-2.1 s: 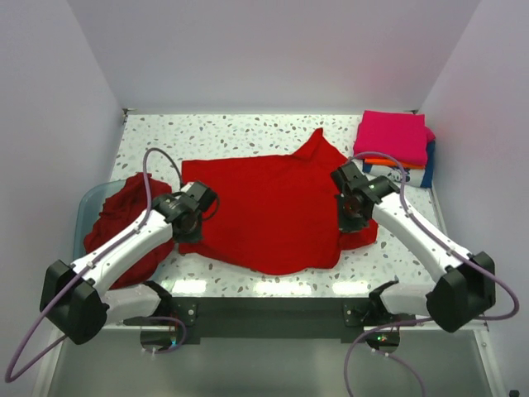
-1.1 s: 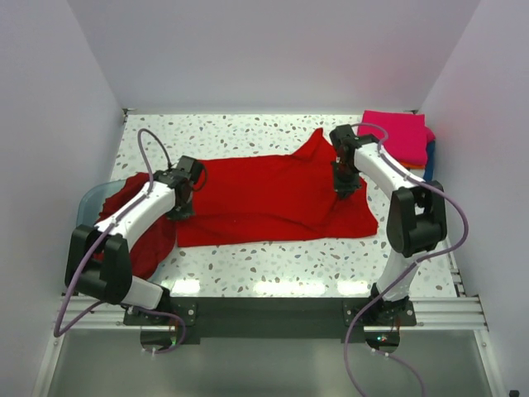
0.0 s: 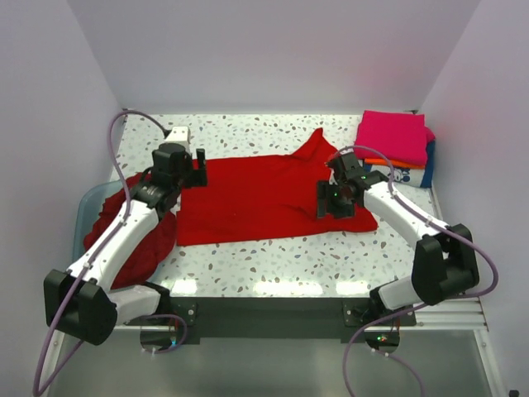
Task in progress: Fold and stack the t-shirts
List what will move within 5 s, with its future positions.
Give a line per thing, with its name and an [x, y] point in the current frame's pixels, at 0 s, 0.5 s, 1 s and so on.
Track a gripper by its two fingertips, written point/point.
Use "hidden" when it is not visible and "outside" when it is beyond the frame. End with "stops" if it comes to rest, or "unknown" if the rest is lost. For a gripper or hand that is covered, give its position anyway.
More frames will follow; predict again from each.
robot's left gripper: [176, 172]/[203, 172] [182, 167]/[209, 167] [184, 167]/[210, 168] [185, 168]/[211, 169] [186, 169]/[212, 170] [188, 172]/[214, 173] [189, 173]/[215, 174] [191, 173]/[217, 175] [191, 174]/[217, 176] [191, 175]/[217, 176] [197, 175]/[223, 178]
robot's right gripper: [318, 217]/[334, 217] [308, 218]/[322, 217] [311, 218]/[320, 218] [315, 212]/[316, 212] [308, 198]/[308, 198] [302, 187]/[310, 186] [299, 187]/[316, 185] [312, 202]/[333, 203] [310, 202]/[330, 204] [305, 178]/[325, 178] [331, 190]/[352, 193]

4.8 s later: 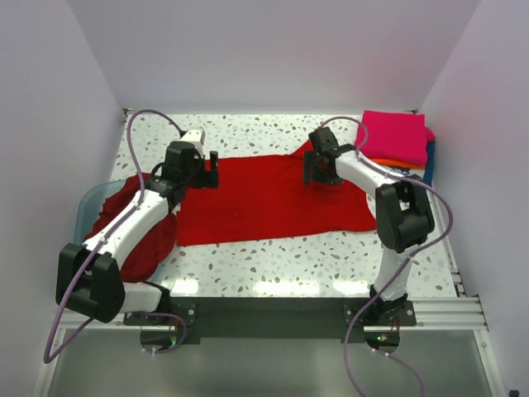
robot's left gripper: [192, 174]/[217, 176] [220, 190]/[245, 196] [239, 230]/[263, 235] [236, 229]/[261, 233] [231, 230]/[256, 233] [239, 229]/[265, 235] [225, 170]/[254, 175] [210, 176]/[240, 182] stops
robot's right gripper: [310, 182]/[330, 183] [354, 202]/[375, 207] [366, 219]/[379, 224] [369, 228]/[371, 229] [375, 223]/[375, 223] [372, 216]/[387, 221] [345, 176]/[356, 178] [338, 183]/[348, 185] [338, 185]/[347, 187] [340, 187]/[346, 188] [345, 188]/[347, 188]

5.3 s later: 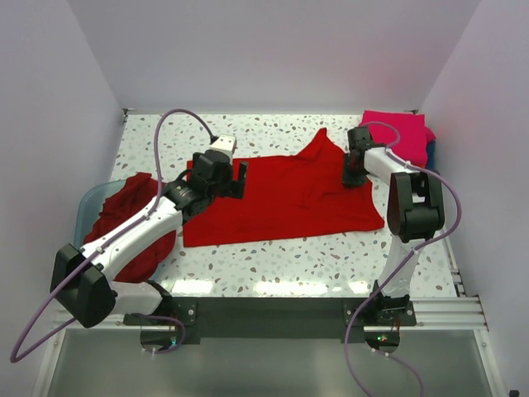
red t-shirt: [285, 195] [285, 195] [285, 195] [285, 195] [285, 195] [286, 200] [288, 213] [290, 225] [290, 230] stops
robot's left gripper: [211, 178]/[240, 184] [213, 179]/[241, 185] [214, 180]/[243, 187] [215, 182]/[243, 189] [212, 188]/[240, 194] [217, 212]/[244, 214] [216, 223]/[242, 222] [221, 244]/[248, 243] [223, 225]/[253, 225] [184, 175]/[215, 172] [182, 182]/[211, 181]
robot's right gripper: [347, 187]/[349, 187] [348, 185]/[351, 185] [349, 170]/[349, 170] [341, 170]/[341, 170] [335, 171]/[353, 173] [321, 203]/[338, 205] [323, 218]/[340, 223] [334, 243]/[352, 249] [336, 226]/[355, 232] [327, 166]/[344, 171] [333, 167]/[343, 171]

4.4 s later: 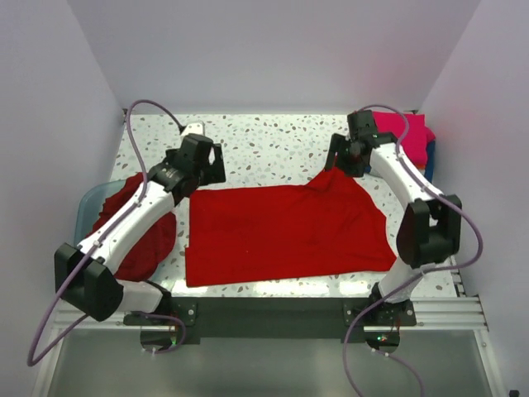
robot's left gripper: [189, 176]/[219, 173] [183, 182]/[211, 181] [180, 182]/[208, 181] [179, 183]/[208, 181] [180, 183]/[208, 181] [181, 183]/[209, 182] [176, 194]/[202, 192] [183, 193]/[204, 191] [180, 194]/[195, 190] [189, 191]/[193, 190] [191, 190]/[191, 190]
robot's right gripper: [327, 170]/[345, 175] [334, 167]/[345, 172] [329, 168]/[335, 171] [329, 169]/[336, 172] [332, 170]/[334, 171] [333, 170]/[333, 170] [335, 165]/[335, 165] [334, 173]/[334, 173] [334, 173]/[334, 173] [335, 173]/[335, 173] [340, 175]/[340, 175]

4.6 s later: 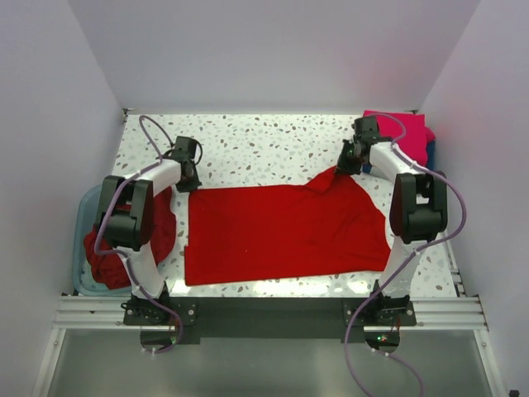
red t-shirt: [290, 230] [289, 234] [288, 237] [288, 241] stops
robot's left gripper: [191, 190]/[191, 190] [192, 190]/[192, 190] [187, 191]/[187, 191] [182, 206]/[182, 206] [163, 214]/[190, 209] [174, 207]/[201, 203] [187, 211]/[212, 206] [189, 222]/[213, 217] stops
robot's right gripper: [336, 173]/[336, 173] [342, 177]/[342, 177] [349, 207]/[349, 207] [355, 222]/[355, 222] [350, 225]/[363, 230] [349, 215]/[358, 218] [352, 198]/[362, 203] [354, 203]/[360, 206] [357, 208]/[357, 208] [363, 213]/[363, 213] [360, 216]/[370, 220]

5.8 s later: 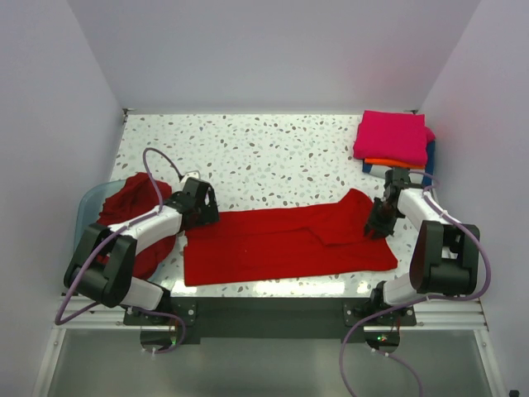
red t-shirt: [288, 242] [288, 242] [288, 242] [288, 242] [288, 242] [288, 242] [288, 242] [288, 242] [288, 243] [287, 241] [282, 233]
robot's left gripper: [189, 222]/[213, 217] [189, 222]/[214, 217] [191, 222]/[215, 217] [193, 221]/[217, 217] [197, 221]/[221, 217] [198, 220]/[222, 217] [196, 221]/[220, 217] [189, 218]/[215, 213] [199, 220]/[226, 218] [199, 228]/[225, 226] [195, 236]/[221, 232]
robot's right gripper: [366, 235]/[370, 237] [367, 237]/[369, 238] [366, 235]/[366, 235] [369, 237]/[369, 237] [368, 245]/[368, 245] [363, 250]/[363, 250] [362, 254]/[362, 254] [359, 228]/[376, 235] [341, 219]/[356, 225] [337, 217]/[351, 223] [326, 195]/[340, 201]

